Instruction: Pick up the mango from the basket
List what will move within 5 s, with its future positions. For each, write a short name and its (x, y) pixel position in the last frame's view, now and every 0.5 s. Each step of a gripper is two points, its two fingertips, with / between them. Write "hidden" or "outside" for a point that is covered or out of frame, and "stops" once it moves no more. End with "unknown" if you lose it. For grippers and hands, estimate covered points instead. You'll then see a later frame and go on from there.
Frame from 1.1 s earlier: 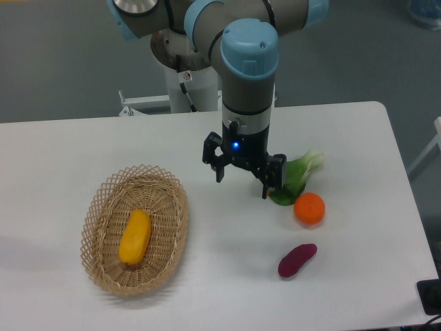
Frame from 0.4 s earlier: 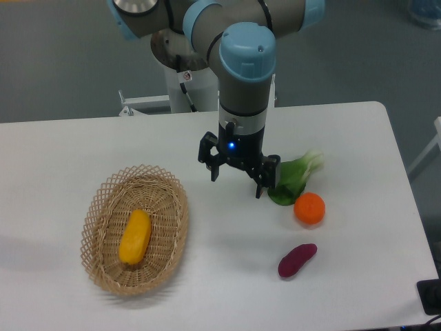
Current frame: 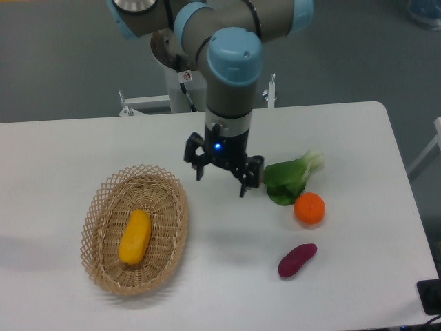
yellow mango: (135, 237) (135, 237) (135, 237) (135, 237) (135, 237) (135, 237) (136, 239) (151, 241) (195, 236) (249, 216) (292, 195)
gripper: (246, 192)/(207, 176) (197, 211)/(158, 199) (165, 231)/(127, 219) (148, 243)/(112, 230) (151, 247)/(116, 235) (146, 248)/(117, 238) (142, 247)/(124, 241) (154, 252)/(134, 247) (202, 246)/(179, 242) (259, 226)/(237, 220) (307, 202)/(284, 194)

